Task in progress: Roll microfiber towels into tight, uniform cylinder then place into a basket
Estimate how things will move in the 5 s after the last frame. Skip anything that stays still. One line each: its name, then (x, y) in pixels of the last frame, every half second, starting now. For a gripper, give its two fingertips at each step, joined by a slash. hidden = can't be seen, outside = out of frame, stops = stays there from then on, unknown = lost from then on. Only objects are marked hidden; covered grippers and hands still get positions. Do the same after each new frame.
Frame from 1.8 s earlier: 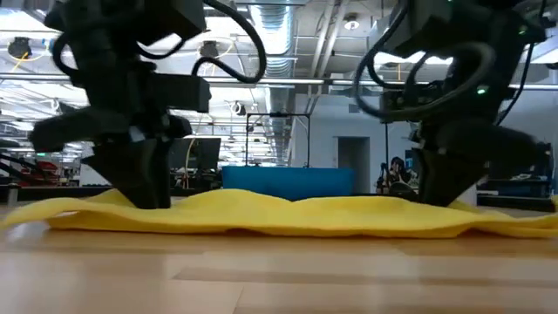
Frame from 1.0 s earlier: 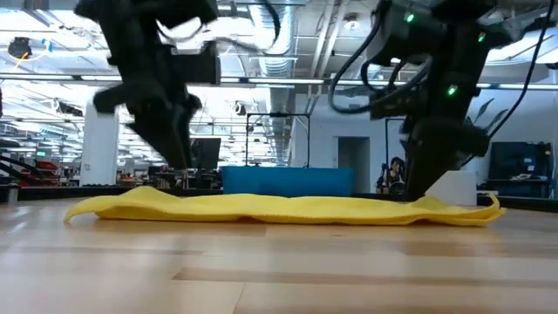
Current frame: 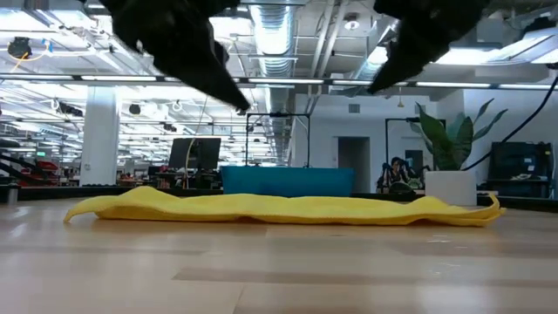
yellow microfiber towel: (284, 208) (284, 208) (284, 208) (257, 208) (190, 205) (181, 205) stops
robot's left gripper: (252, 104)/(249, 102) (249, 151)/(246, 148) (227, 215)/(223, 217) (187, 228)/(182, 231) (144, 211)/(139, 215) (139, 203)/(133, 207) (210, 145)/(205, 148) (266, 111)/(263, 110) (290, 102)/(283, 99) (331, 118)/(330, 126) (344, 165)/(345, 176)
robot's right gripper: (370, 84)/(367, 88) (366, 76)/(364, 81) (364, 74)/(361, 78) (356, 82)/(355, 86) (355, 84)/(354, 87) (355, 84)/(355, 88) (365, 75)/(363, 81) (361, 70)/(359, 76) stops

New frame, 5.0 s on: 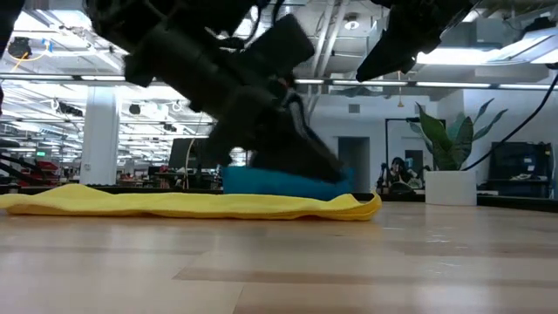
yellow microfiber towel: (181, 205) (181, 205) (181, 205) (168, 204) (159, 205) (159, 205) (159, 205) (160, 204) (163, 202) (166, 201) (177, 192)
robot's left gripper: (344, 165)/(345, 176) (340, 205)/(344, 223) (339, 222)/(339, 223) (319, 220)/(319, 221) (242, 224)/(242, 224) (252, 215)/(243, 224) (302, 179)/(295, 190) (305, 214)/(299, 232) (291, 219)/(288, 229) (297, 185)/(297, 185) (267, 125)/(267, 125)
robot's right gripper: (358, 72)/(357, 78) (360, 74)/(359, 80) (365, 78)/(363, 83) (379, 84)/(375, 89) (382, 79)/(377, 84) (382, 79)/(377, 84) (381, 78)/(376, 83) (379, 76)/(374, 81) (379, 76)/(374, 81) (378, 74)/(373, 80) (391, 98)/(380, 101)

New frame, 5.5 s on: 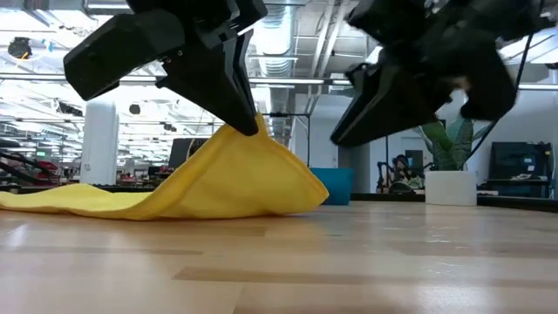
yellow microfiber towel: (187, 183) (189, 182) (189, 181) (189, 183) (193, 183) (207, 175) (205, 133) (215, 92) (222, 73) (284, 57) (309, 48)
robot's left gripper: (255, 128)/(255, 128) (254, 127)/(254, 127) (262, 120)/(262, 120) (258, 121)/(258, 121) (257, 121)/(257, 121) (262, 117)/(262, 117) (260, 20)/(260, 20) outside outside outside outside
robot's right gripper: (342, 141)/(333, 137) (304, 123)/(295, 119) (282, 165)/(273, 155) (307, 216)/(297, 202) (311, 216)/(307, 210) (312, 182)/(311, 182) (317, 102)/(316, 102) outside outside outside outside

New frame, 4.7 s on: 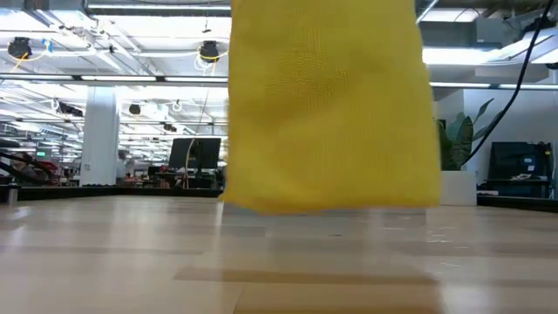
yellow microfiber towel: (326, 48) (298, 48) (307, 44) (323, 64) (285, 80) (261, 66) (258, 54) (259, 65) (250, 93) (254, 86) (258, 78)

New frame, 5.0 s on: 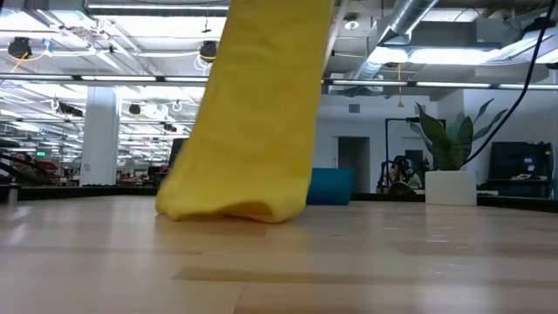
yellow microfiber towel: (258, 78) (255, 61) (288, 64) (324, 76) (314, 80) (292, 83) (292, 105) (316, 141) (322, 168) (294, 176) (277, 182)
robot's left gripper: outside outside outside outside outside outside outside (180, 11)/(180, 11) (147, 35)/(147, 35) outside outside
robot's right gripper: outside outside outside outside outside outside outside (409, 18)/(408, 19) (343, 68)/(342, 69) (291, 83)/(291, 83) (259, 115)/(260, 115)

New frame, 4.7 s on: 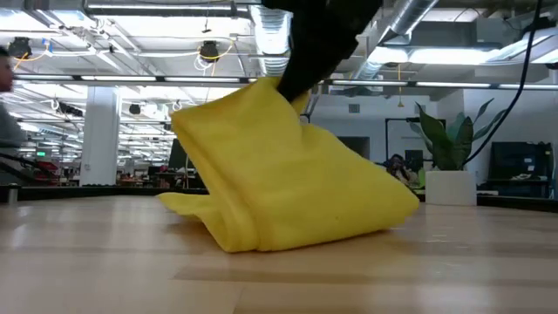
yellow microfiber towel: (282, 179) (273, 184) (264, 190) (264, 202) (267, 207) (267, 208) (267, 208) (267, 208) (270, 209) stops
robot's left gripper: outside outside outside outside outside (171, 69)/(171, 69) (241, 144)/(241, 144) (254, 153)/(254, 153) (251, 201)/(251, 201) (250, 197)/(250, 197) (267, 159)/(267, 159)
robot's right gripper: (278, 101)/(278, 101) (256, 127)/(256, 127) (257, 142)/(257, 142) (252, 138)/(254, 139) (263, 118)/(269, 123) (326, 72)/(323, 78) (351, 88)/(342, 93) (292, 145)/(290, 146) (310, 202)/(310, 202) (311, 201)/(311, 201) (328, 153)/(327, 153)

